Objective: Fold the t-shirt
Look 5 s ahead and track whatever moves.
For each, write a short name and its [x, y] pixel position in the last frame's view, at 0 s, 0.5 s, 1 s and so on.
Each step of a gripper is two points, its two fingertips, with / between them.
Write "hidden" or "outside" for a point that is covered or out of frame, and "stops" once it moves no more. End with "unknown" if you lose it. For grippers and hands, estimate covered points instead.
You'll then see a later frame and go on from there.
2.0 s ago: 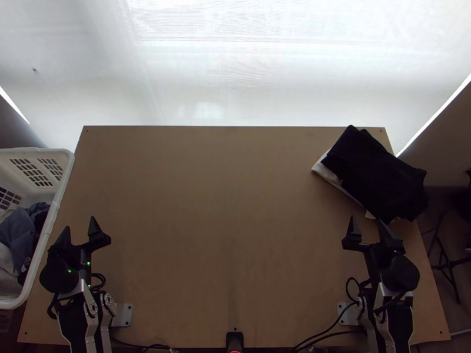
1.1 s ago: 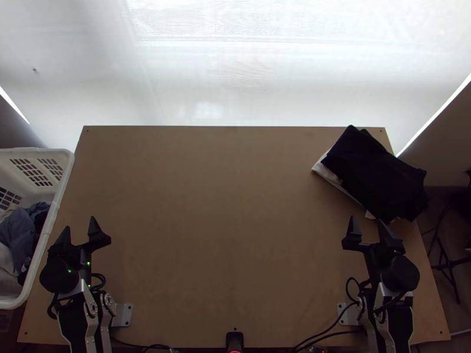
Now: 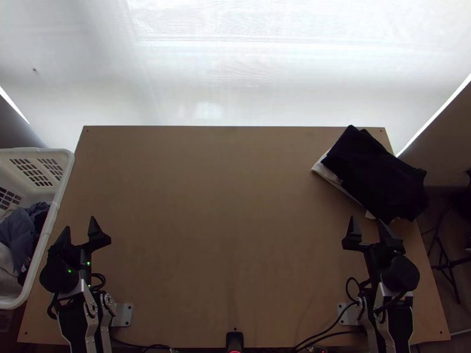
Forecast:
robot's left gripper: [73, 228]/[99, 218] [74, 228]/[99, 218] [74, 228]/[99, 218] [73, 228]/[99, 218] [74, 228]/[99, 218] [62, 222]/[89, 212] outside outside outside outside outside
robot's right gripper: [350, 215]/[377, 219] [350, 216]/[377, 219] [350, 215]/[377, 219] [350, 215]/[377, 219] [350, 216]/[377, 219] [354, 210]/[383, 213] [361, 188]/[392, 193] [351, 185]/[382, 185] [345, 182]/[375, 182] [346, 179]/[376, 179] [345, 179]/[374, 179]

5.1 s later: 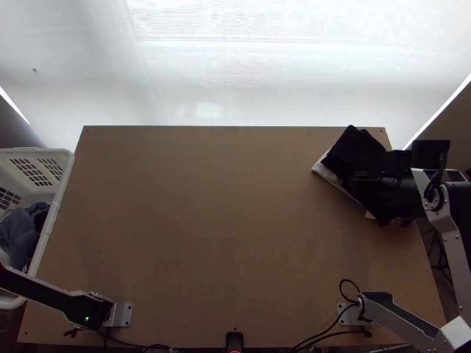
light grey t-shirt: [3, 258] [3, 255] [11, 224] [62, 166] [132, 189] [161, 198] [185, 207] [203, 216] [210, 219] stops
robot's left gripper: outside outside outside [53, 92]/[53, 92] [201, 154]/[201, 154] [254, 246]/[254, 246] [294, 249]/[295, 249] [301, 207]/[325, 221] [218, 150]/[242, 155] [171, 150]/[196, 153] [157, 148]/[182, 148]
robot's right gripper: [344, 180]/[373, 180] [343, 183]/[372, 183] [343, 185]/[371, 185] [348, 190]/[377, 190] [353, 183]/[382, 184] [349, 177]/[377, 178] [345, 176]/[372, 177] [340, 178]/[367, 178] [297, 180]/[318, 180] [256, 178]/[274, 177] [239, 178]/[255, 177]

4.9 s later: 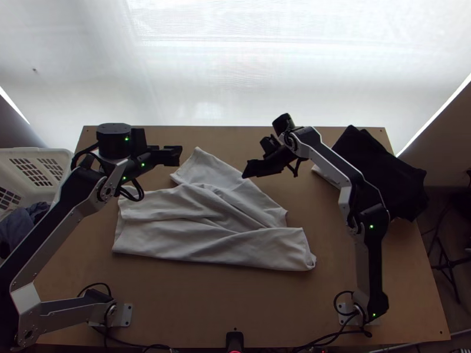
light grey t-shirt: [210, 219] [210, 219] [211, 219] [215, 217] [225, 210] stops
robot's left gripper: [159, 149]/[183, 149] [152, 147]/[177, 146] [146, 144]/[170, 143] [126, 149]/[150, 145] [120, 163]/[143, 158] [122, 185]/[143, 179] [118, 187]/[137, 177] [121, 193]/[133, 173] [130, 199]/[139, 177] [128, 206]/[138, 184] [132, 205]/[142, 186]
robot's right gripper: [240, 178]/[256, 176] [234, 179]/[250, 178] [236, 182]/[244, 182] [255, 165]/[255, 165] [289, 150]/[290, 150] [291, 154]/[291, 154] [290, 157]/[291, 157] stops

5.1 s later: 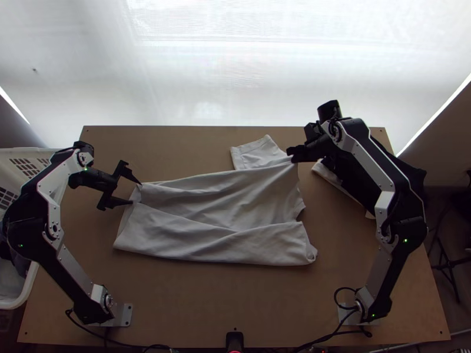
light grey t-shirt: [226, 211] [226, 211] [226, 211] [226, 211] [226, 211] [225, 210] [219, 204] [214, 198] [215, 164] [219, 124] [228, 102]
robot's left gripper: [132, 204]/[142, 185] [132, 200]/[141, 181] [135, 198]/[144, 180] [139, 192]/[139, 191] [138, 193]/[142, 187] [142, 194]/[146, 187] [141, 192]/[141, 192] [110, 148]/[110, 148] [74, 95]/[74, 95] [56, 66]/[56, 66] [18, 52]/[18, 52]
robot's right gripper: [291, 160]/[292, 160] [290, 161]/[291, 161] [291, 162]/[291, 162] [291, 162]/[291, 162] [292, 162]/[292, 162] [293, 161]/[293, 161] [294, 159]/[295, 159] [296, 156]/[296, 156] [315, 123]/[316, 123] [355, 65]/[356, 65] [415, 35]/[415, 35]

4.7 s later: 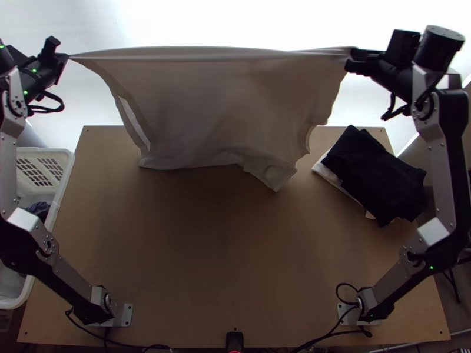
light grey t-shirt: [220, 107] [232, 111] [232, 199] [229, 237] [227, 189] [232, 125] [239, 57] [239, 124] [239, 190] [238, 226] [235, 216]
robot's left gripper: [48, 59]/[48, 59] outside outside [50, 145]/[50, 145] [97, 119]/[97, 119] [65, 30]/[65, 30] [20, 14]/[20, 14] outside outside [49, 153]/[49, 153] [92, 149]/[92, 149]
robot's right gripper: [370, 48]/[370, 48] [453, 54]/[454, 54] outside [395, 142]/[396, 141] [338, 115]/[339, 115] [387, 21]/[388, 21] [443, 1]/[444, 1] outside outside [417, 188]/[418, 188] [350, 149]/[350, 148]

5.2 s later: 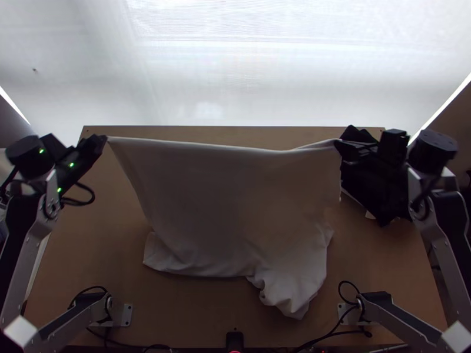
light grey t-shirt: [234, 212] [236, 203] [236, 197] [233, 203] stops
robot's left gripper: [106, 138]/[106, 138] [131, 115]/[131, 115] [137, 118]/[137, 118] [128, 119]/[144, 107] [123, 152]/[143, 141] [120, 179]/[141, 168] [120, 188]/[141, 176] [116, 186]/[137, 174] [116, 194]/[139, 185] [126, 233]/[149, 237] [146, 242]/[164, 249]
robot's right gripper: [335, 141]/[335, 141] [317, 121]/[318, 121] [312, 118]/[314, 117] [313, 124]/[330, 125] [318, 206]/[335, 210] [308, 253]/[325, 256] [298, 267]/[319, 265] [294, 262]/[312, 261] [304, 256]/[305, 256] [307, 253]/[308, 253] [306, 247]/[306, 247]

